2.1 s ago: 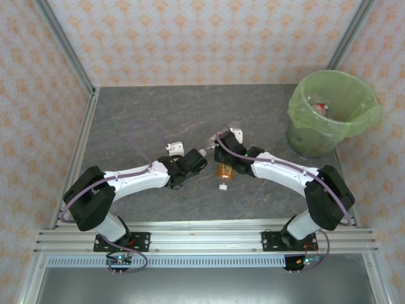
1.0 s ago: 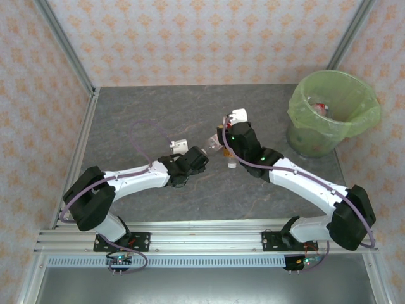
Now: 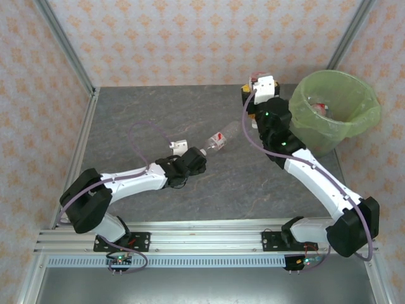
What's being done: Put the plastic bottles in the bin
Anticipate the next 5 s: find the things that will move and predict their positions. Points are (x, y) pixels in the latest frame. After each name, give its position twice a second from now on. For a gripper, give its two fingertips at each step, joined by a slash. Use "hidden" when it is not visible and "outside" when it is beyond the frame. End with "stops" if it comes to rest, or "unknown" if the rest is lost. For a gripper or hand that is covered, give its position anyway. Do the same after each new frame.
amber drink bottle with red label: (258, 97) (305, 76) (325, 71) (332, 85) (338, 111) (339, 116) stops
clear bottle with red-white label: (222, 137) (222, 137) (222, 137) (222, 137) (222, 137) (222, 137) (222, 137) (225, 137) (240, 141) (254, 150) (263, 157)
left gripper: (192, 158)/(205, 167) (192, 155)/(206, 163) (192, 154)/(207, 161) (195, 156)/(209, 161) (204, 145)/(212, 151) (211, 139)/(216, 145) (216, 134)/(220, 140) (223, 138)/(226, 145) (239, 145)/(240, 153) (235, 153)/(237, 160) (224, 149)/(228, 155)
right gripper: (245, 87)/(273, 85) (291, 65)/(323, 67) (312, 58)/(342, 63) (321, 68)/(349, 76) (318, 77)/(356, 91) (297, 82)/(318, 96) (271, 87)/(269, 99) (251, 105)/(248, 117) (246, 107)/(245, 119) (247, 110)/(245, 122) (248, 143)/(276, 158)

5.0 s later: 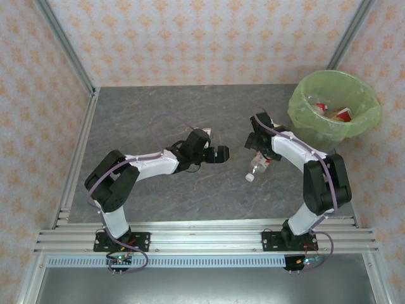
clear bottle with red-white label: (263, 157) (264, 160) (259, 160) (259, 160) (260, 159) (262, 156) (267, 147) (273, 133) (280, 119) (318, 79) (348, 75)
left gripper: (224, 149)/(228, 155) (219, 146)/(225, 151) (214, 145)/(223, 149) (194, 139)/(211, 143) (164, 141)/(192, 138) (147, 145)/(181, 137) (143, 145)/(178, 136) stops
right gripper: (248, 143)/(276, 158) (248, 149)/(278, 162) (245, 153)/(274, 160) (243, 151)/(272, 154) (247, 153)/(273, 154) (251, 151)/(273, 152) (257, 141)/(279, 142) (266, 125)/(287, 128) (274, 110)/(296, 113) (313, 68)/(337, 79) (345, 60)/(371, 73)

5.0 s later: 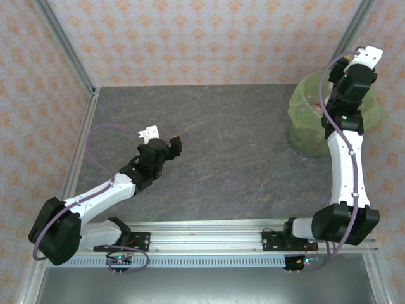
clear bottle with red-white label: (348, 75) (343, 75) (333, 94) (327, 104) stops
left gripper: (141, 147)/(176, 138) (141, 147)/(176, 138) (143, 146)/(178, 137) (143, 146)/(178, 137) (142, 146)/(176, 137) (141, 147)/(175, 137) (138, 146)/(173, 136) (123, 143)/(159, 132) (118, 144)/(152, 134) (112, 145)/(146, 137) (109, 146)/(142, 139)
right gripper: (345, 60)/(371, 73) (332, 68)/(363, 69) (319, 81)/(361, 72) (313, 82)/(359, 73) (311, 83)/(354, 82) (308, 98)/(340, 99) (304, 83)/(333, 86) (289, 78)/(321, 83) (278, 102)/(308, 104) (267, 126)/(294, 124) (260, 141)/(286, 137)

